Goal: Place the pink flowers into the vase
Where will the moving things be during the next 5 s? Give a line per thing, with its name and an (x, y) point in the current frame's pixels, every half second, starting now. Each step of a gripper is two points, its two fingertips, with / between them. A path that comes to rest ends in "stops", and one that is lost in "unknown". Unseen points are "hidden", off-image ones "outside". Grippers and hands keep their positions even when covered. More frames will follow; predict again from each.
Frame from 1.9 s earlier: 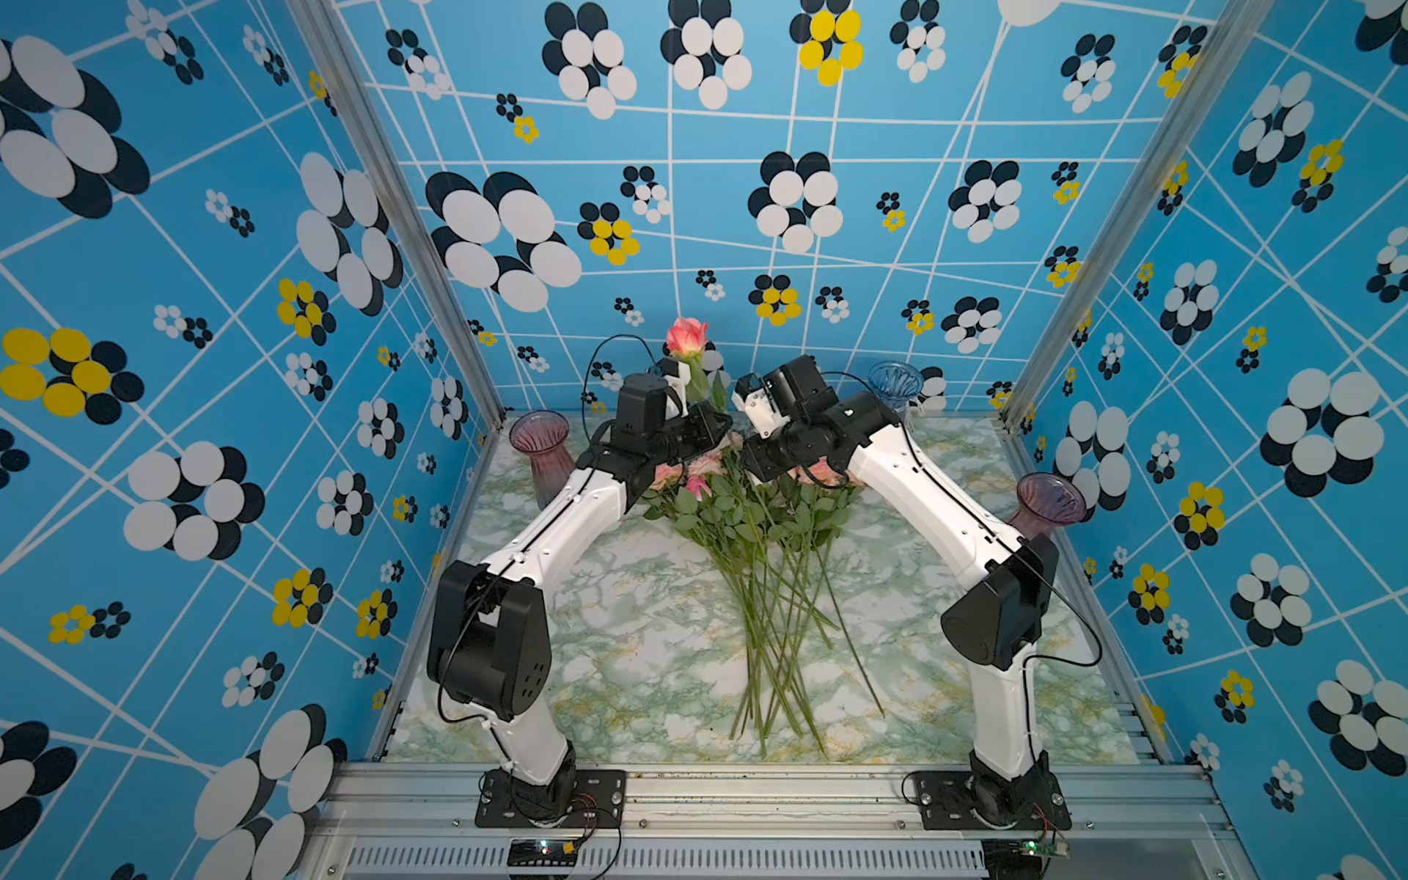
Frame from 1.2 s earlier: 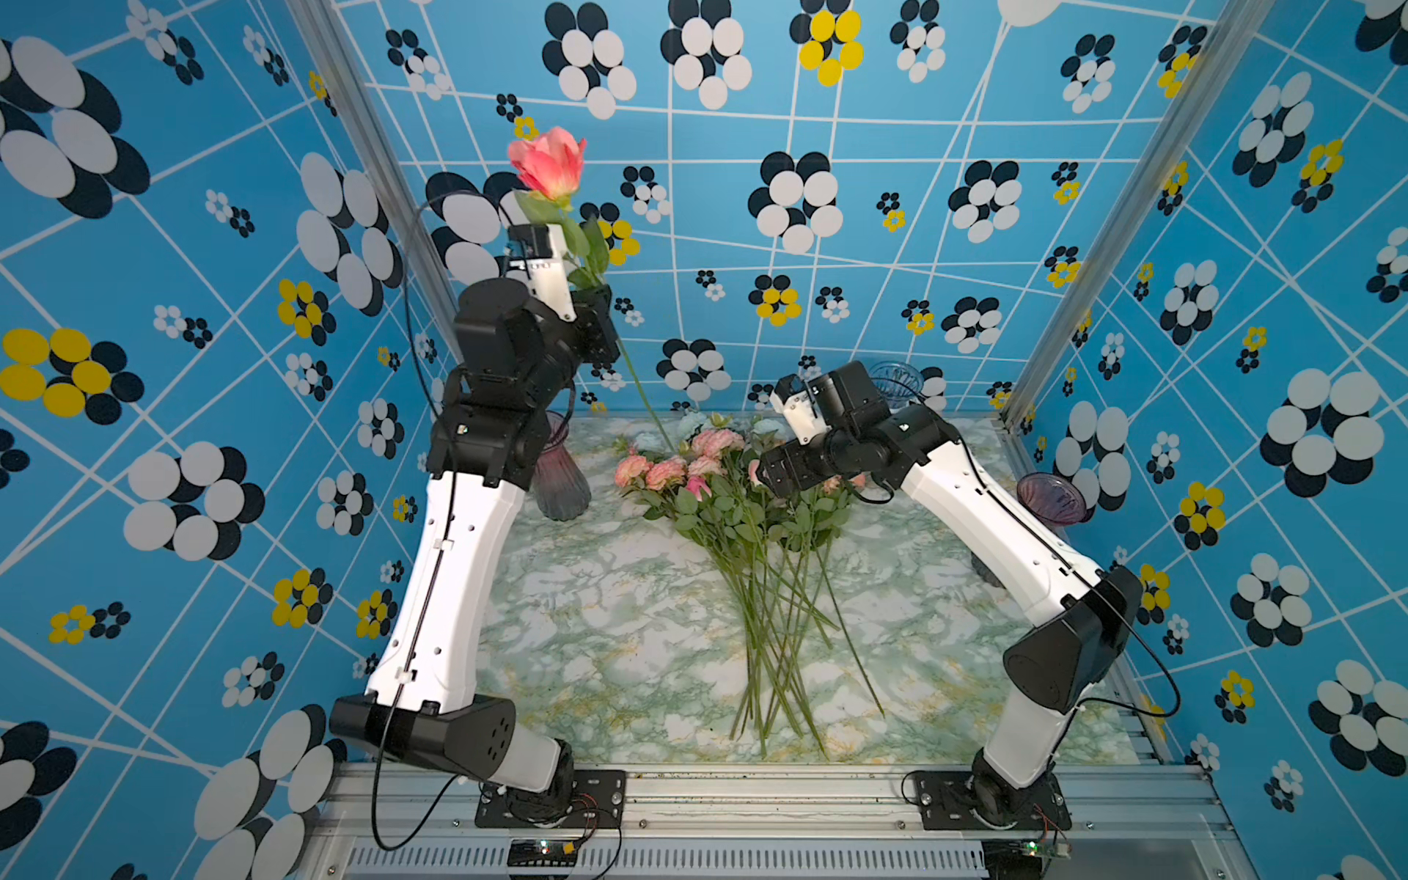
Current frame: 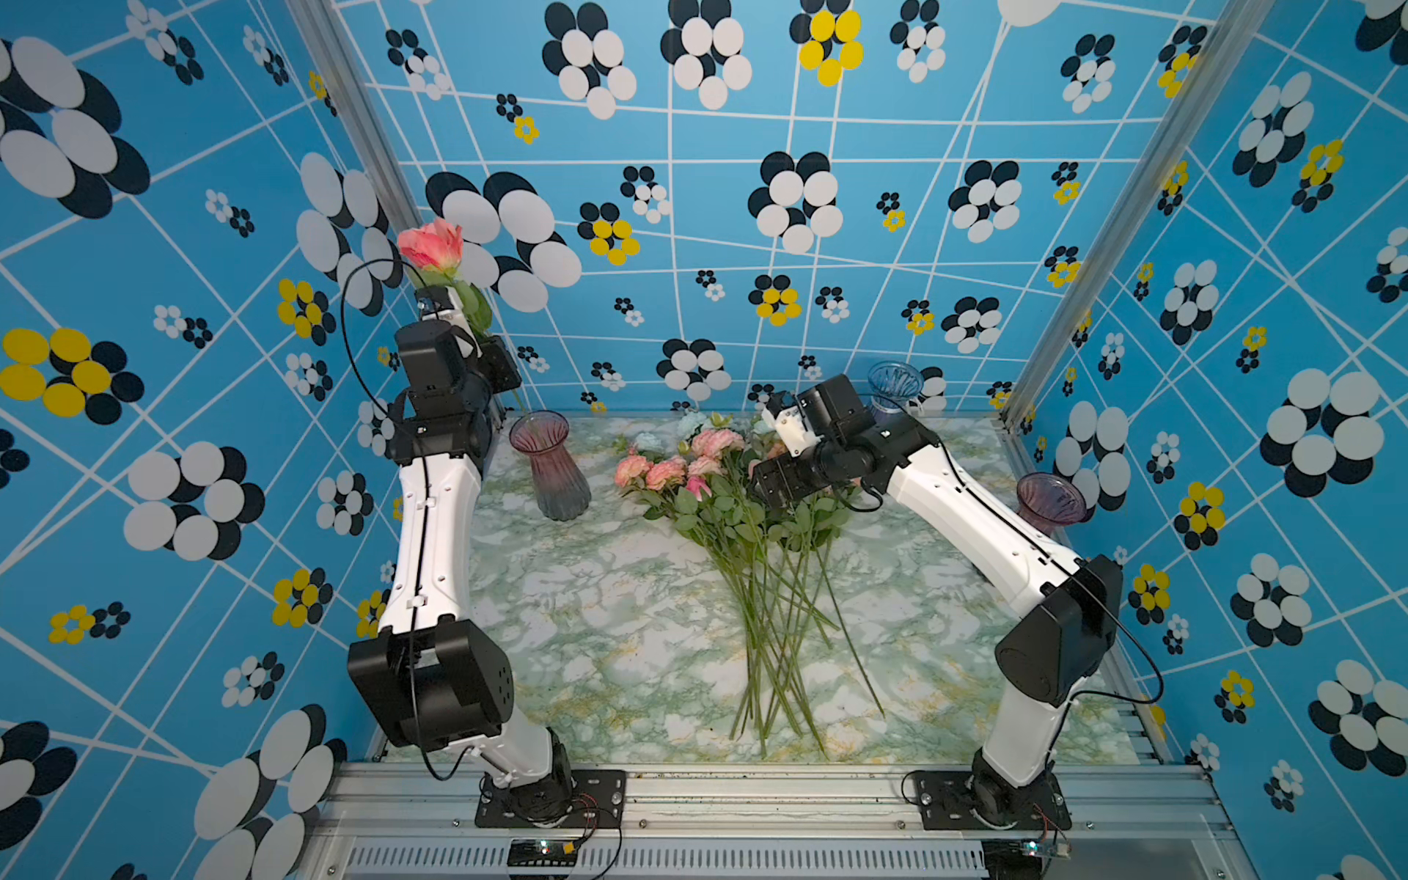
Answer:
coral pink rose: (469, 312) (485, 340) (489, 346) (486, 347) (473, 348) stops
pale pink two-bloom flower stem: (735, 515) (735, 515) (735, 515) (735, 515) (735, 515) (735, 515) (735, 515) (734, 515) (731, 504) (721, 460) (707, 411)
robot's left gripper: (491, 343)/(494, 343) (507, 369)/(510, 368) (509, 375)/(514, 374) (511, 381)/(517, 379) (512, 388)/(519, 386) (504, 407)/(529, 400) (498, 417)/(547, 405) (500, 423)/(558, 409) (538, 423)/(597, 416) (630, 433)/(677, 422) (695, 439)/(731, 419)
robot's right gripper: (752, 489)/(797, 470) (748, 493)/(793, 474) (748, 498)/(793, 480) (748, 500)/(793, 482) (750, 507)/(794, 489) (763, 531)/(796, 520) (766, 566)/(785, 561) (768, 578)/(776, 575) (772, 570)/(773, 570) (758, 515)/(760, 514) (750, 488)/(752, 487)

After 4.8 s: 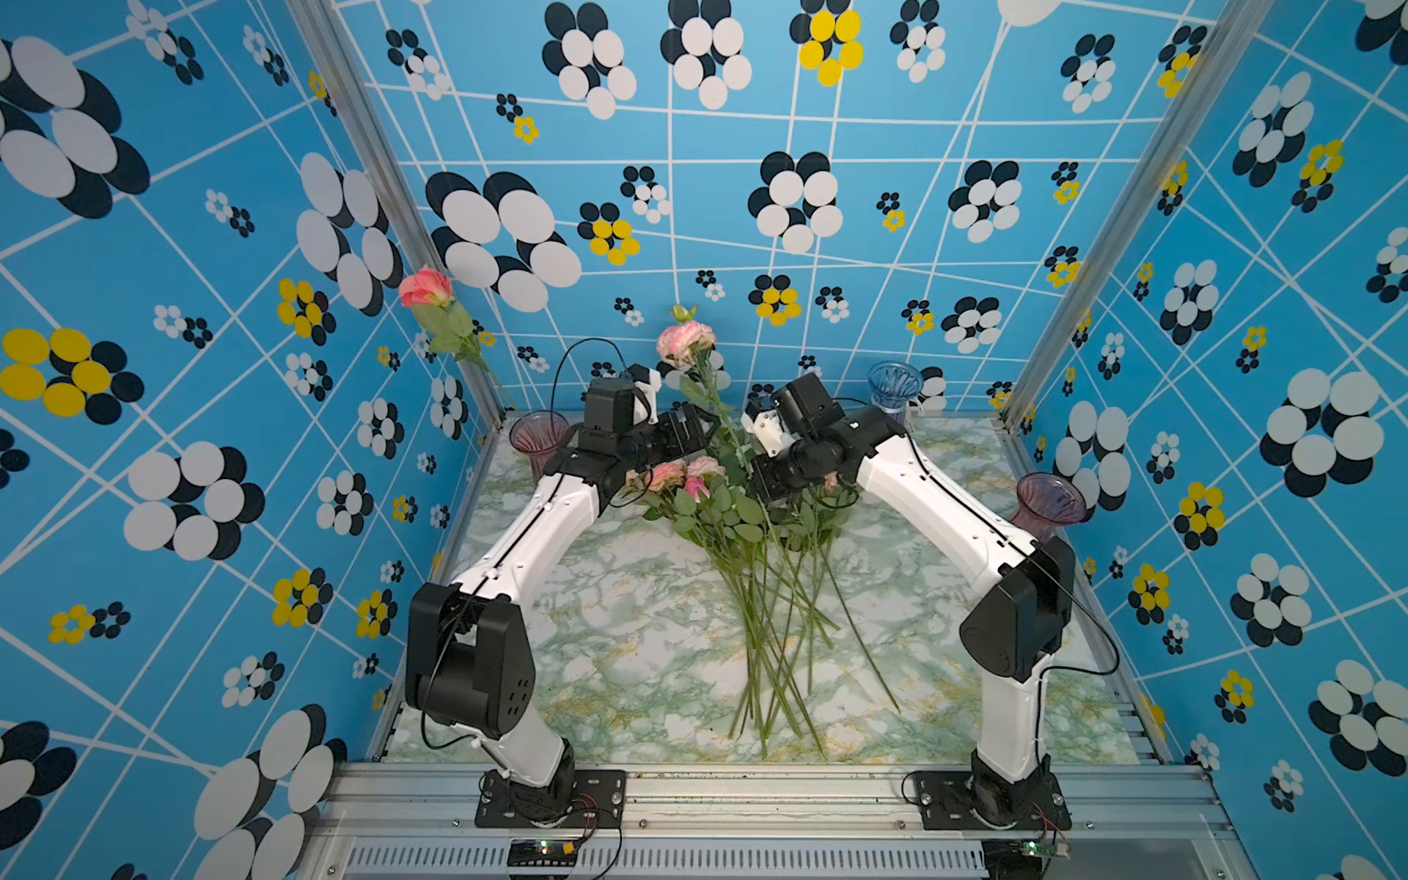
pale pink two-bloom flower stem: (711, 418) (703, 400) (695, 382) (663, 351) (533, 272) (404, 192) (408, 213) (440, 259) (458, 301) stops
robot's left gripper: (680, 438)/(719, 422) (711, 431)/(731, 417) (734, 414)/(737, 412) (682, 377)/(685, 376) (512, 254)/(517, 253) (448, 252)/(454, 251) (475, 301)/(480, 300) (479, 297)/(484, 296) (502, 360)/(506, 360) (501, 372)/(512, 370) (501, 381)/(517, 377)
robot's right gripper: (752, 487)/(754, 487) (749, 488)/(751, 487) (748, 487)/(751, 487) (737, 485)/(778, 470) (740, 497)/(786, 481) (737, 499)/(783, 485) (738, 506)/(784, 492) (735, 509)/(780, 496) (731, 548)/(763, 537) (731, 569)/(752, 561) (733, 571)/(743, 568)

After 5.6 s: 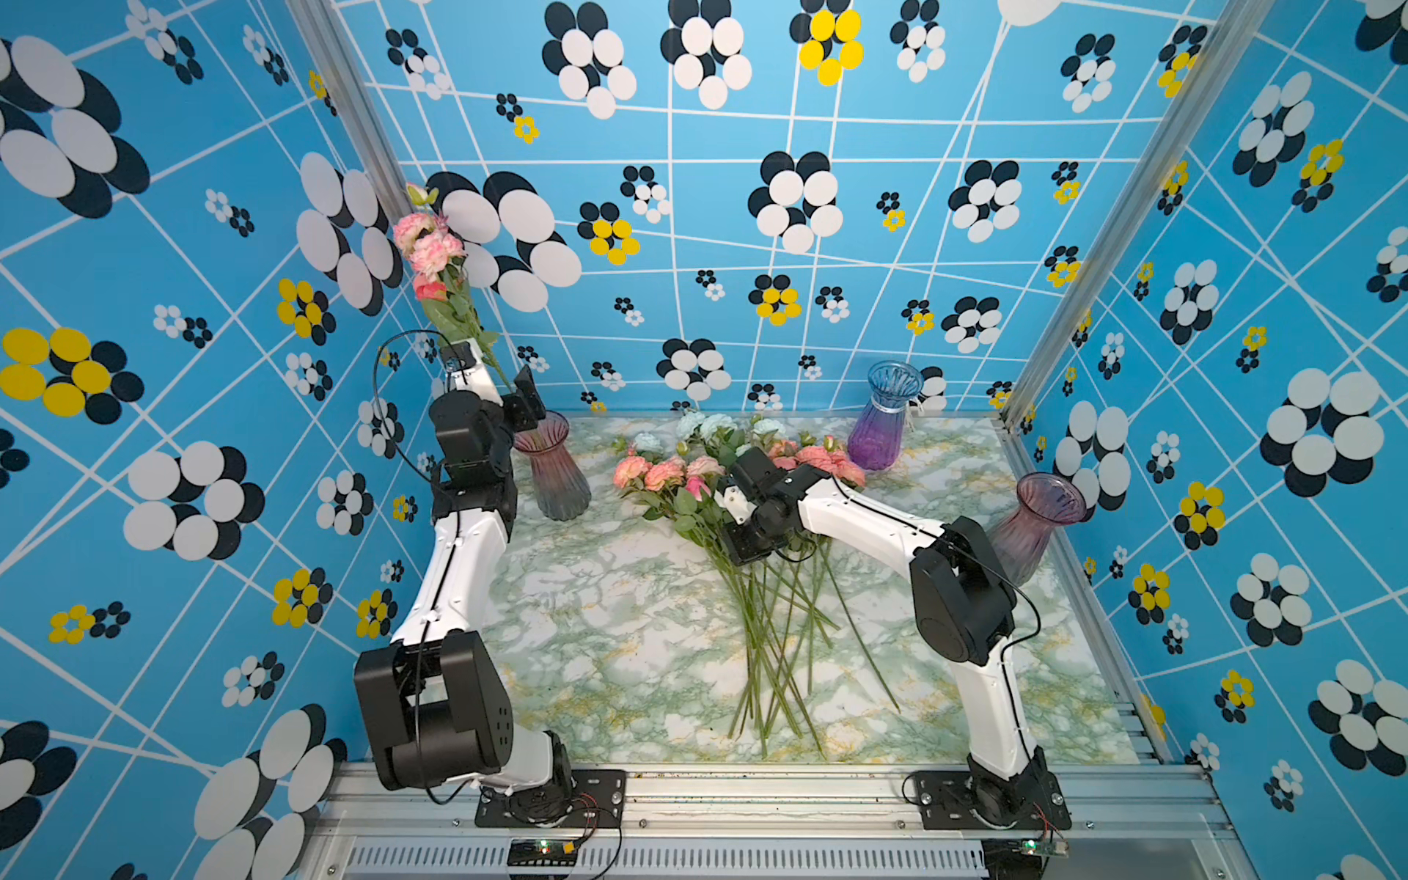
hot pink rose: (728, 548) (728, 548) (728, 548) (717, 495) (713, 464) (710, 453) (698, 445) (606, 372) (434, 242) (418, 237) (461, 303)
robot's left gripper: (480, 379)/(528, 369) (521, 378)/(582, 373) (628, 396)/(684, 404) (646, 441)/(691, 432) (681, 455)/(707, 435) (702, 443)/(714, 430) (711, 429)/(713, 428) (617, 349)/(619, 348) (447, 227)/(450, 227) (418, 231)/(422, 231) (464, 295)/(467, 295)
robot's right gripper: (732, 559)/(732, 558) (733, 566)/(739, 564) (736, 576)/(737, 575) (725, 518)/(727, 518) (722, 482)/(724, 482) (719, 485)/(721, 484) (715, 486)/(726, 482) (722, 501)/(763, 486) (719, 511)/(764, 495) (719, 520)/(764, 504) (719, 524)/(764, 508)

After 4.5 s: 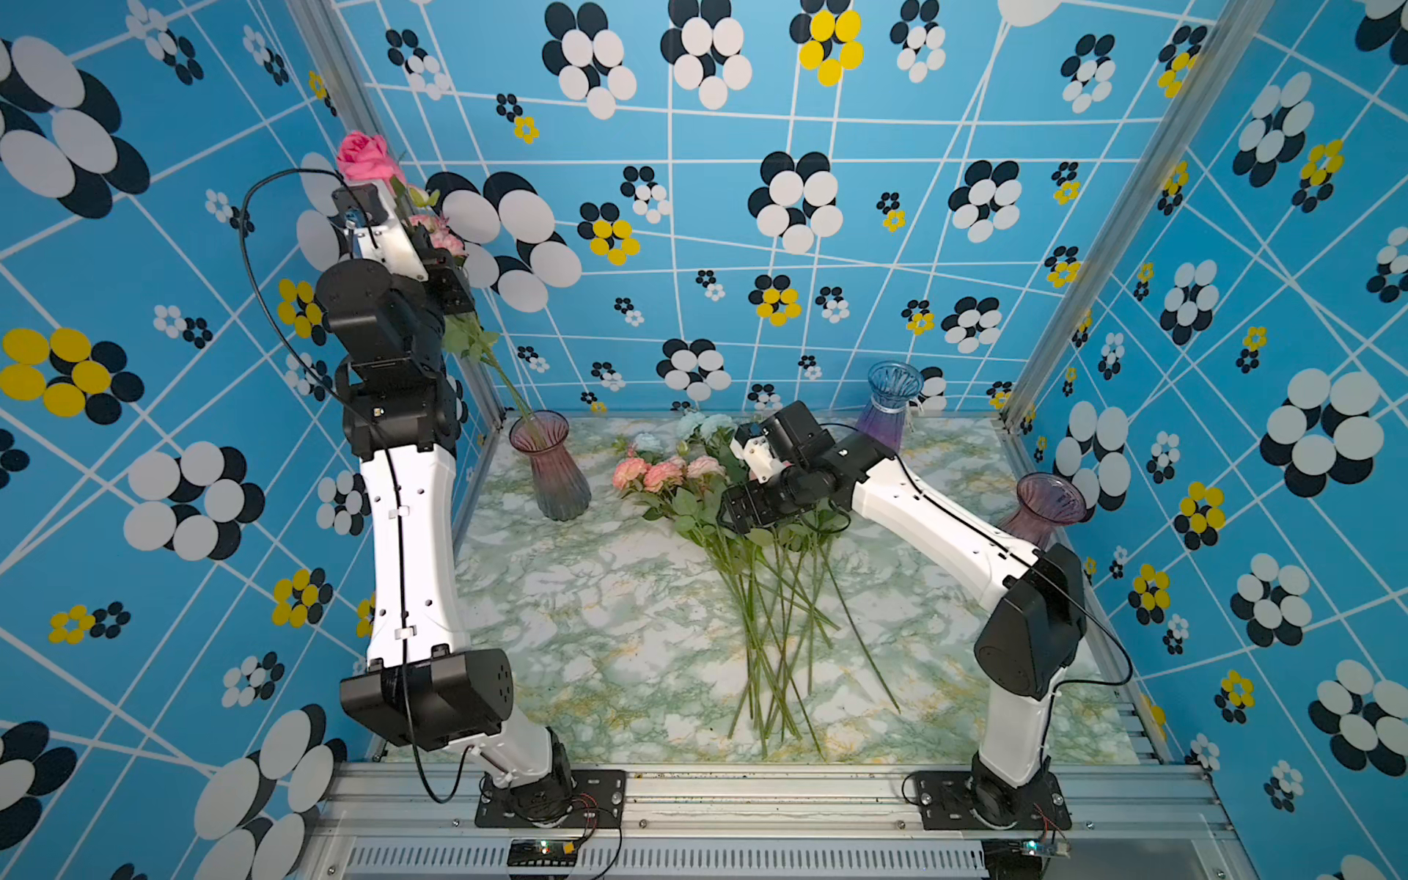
hot pink rose: (418, 238) (464, 308) (485, 342) (486, 363) (488, 370) (493, 375) (500, 361) stops
salmon pink two-bloom flower stem: (689, 521) (689, 521) (689, 521) (689, 521) (689, 521) (686, 517) (681, 504) (678, 468) (696, 415) (697, 387) (697, 394)
robot's left gripper: (420, 232)/(424, 231) (467, 300)/(470, 300) (489, 337)/(494, 336) (485, 350)/(507, 347) (474, 380)/(533, 368) (486, 409)/(546, 394) (483, 432)/(542, 412) (515, 430)/(570, 409) (626, 444)/(666, 424) (676, 433)/(698, 414) (693, 434)/(706, 423)
robot's right gripper: (719, 521)/(764, 505) (719, 525)/(764, 509) (720, 538)/(764, 523) (711, 564)/(747, 547) (704, 568)/(728, 556) (702, 564)/(713, 558) (707, 556)/(709, 555) (699, 508)/(701, 507) (726, 472)/(728, 471) stops

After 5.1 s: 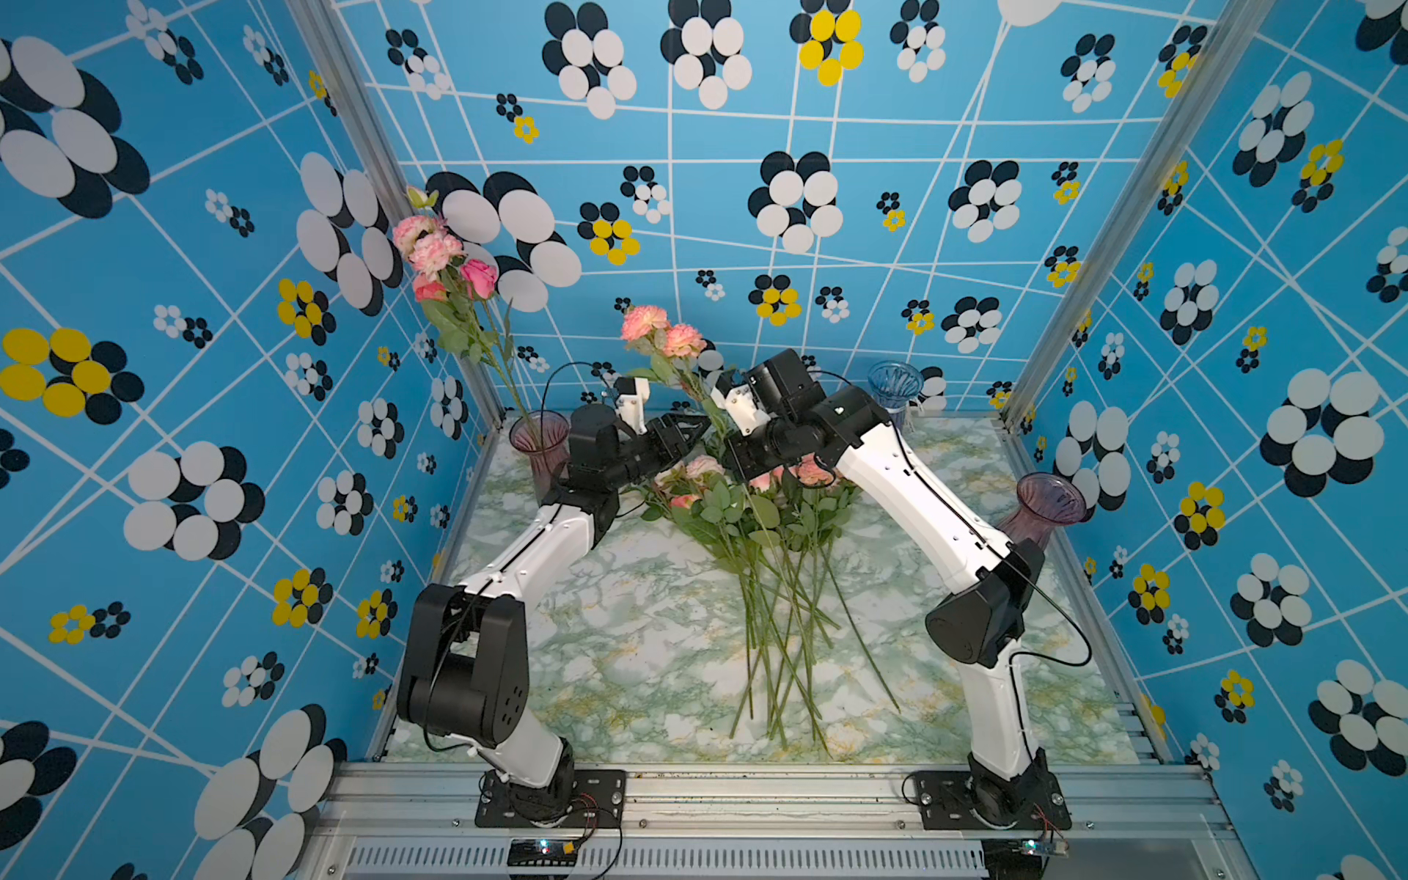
salmon pink two-bloom flower stem: (697, 396) (695, 403) (694, 408) (689, 414) (601, 317) (467, 220) (383, 193) (441, 279) (461, 322) (455, 326) (453, 310)
robot's left gripper: (698, 432)/(709, 421) (710, 433)/(721, 424) (720, 433)/(722, 431) (719, 437)/(721, 437) (656, 374)/(658, 373) (473, 228)/(477, 228) (433, 226)/(437, 226) (482, 319)/(485, 319) (495, 352)/(500, 351) (499, 366)/(514, 364) (483, 369)/(530, 364)
robot's right gripper: (724, 463)/(726, 462) (720, 469)/(723, 468) (717, 474)/(719, 473) (715, 476)/(726, 473) (732, 481)/(777, 464) (727, 486)/(773, 469) (724, 492)/(769, 477) (724, 500)/(768, 485) stops

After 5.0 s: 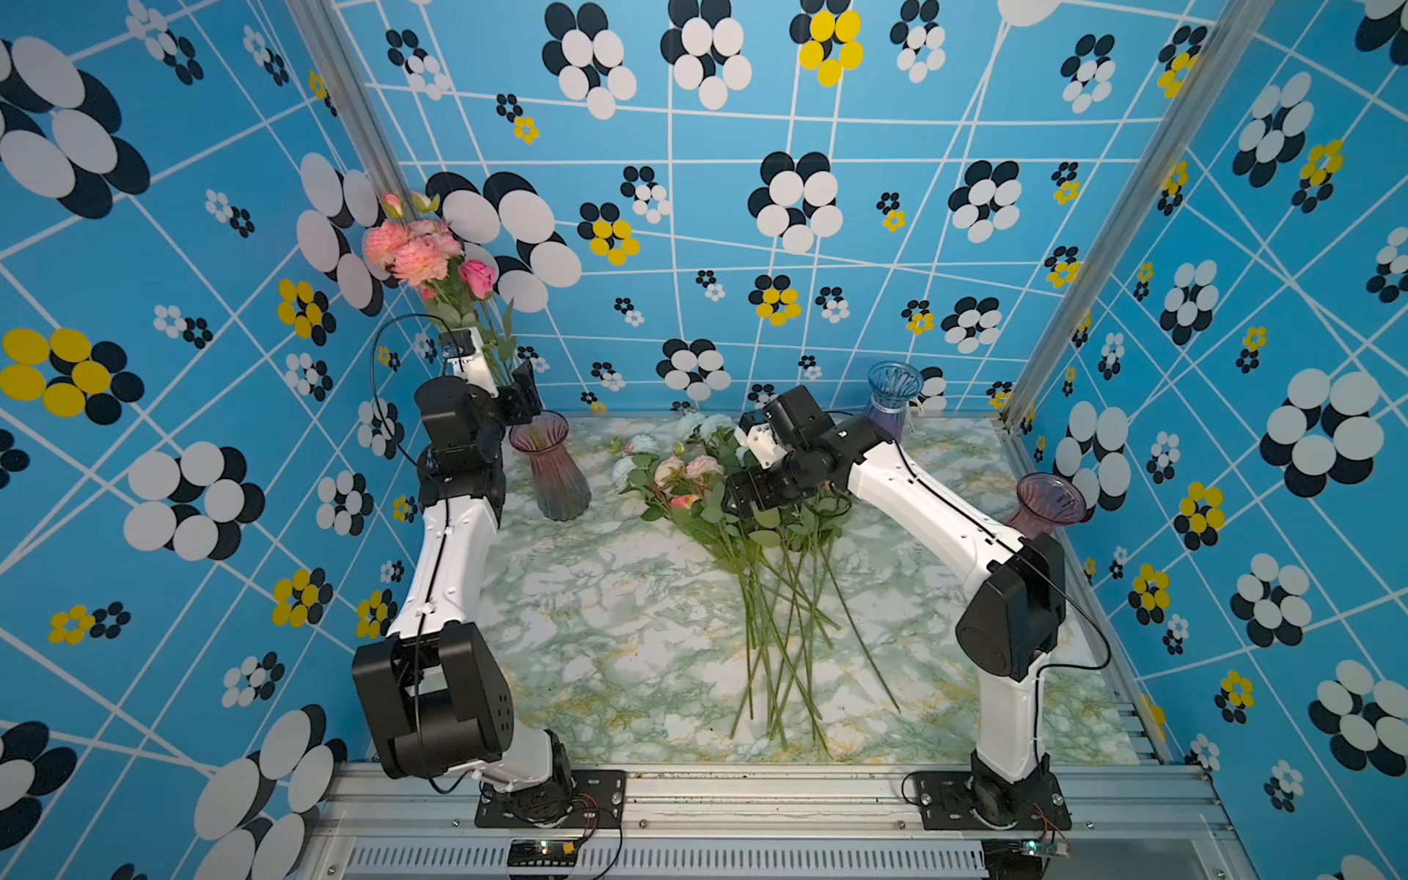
coral pink rose: (726, 563) (726, 563) (726, 563) (726, 563) (726, 563) (726, 565) (722, 552) (723, 510) (728, 458) (736, 451) (739, 451)
robot's left gripper: (483, 369)/(530, 364) (509, 381)/(571, 378) (594, 431)/(651, 430) (703, 567)/(737, 545) (748, 592)/(767, 573) (757, 589)/(766, 580) (763, 582)/(764, 580) (755, 516)/(757, 516) (757, 507)/(759, 507) (767, 507)/(769, 507) (773, 510)/(774, 511)
robot's right gripper: (724, 508)/(768, 493) (726, 513)/(771, 499) (753, 507)/(800, 493) (792, 512)/(842, 501) (799, 524)/(849, 513) (803, 519)/(853, 508) (802, 520)/(852, 510) (787, 512)/(834, 504) (776, 502)/(819, 500) (766, 479)/(796, 479) (756, 475)/(775, 475)

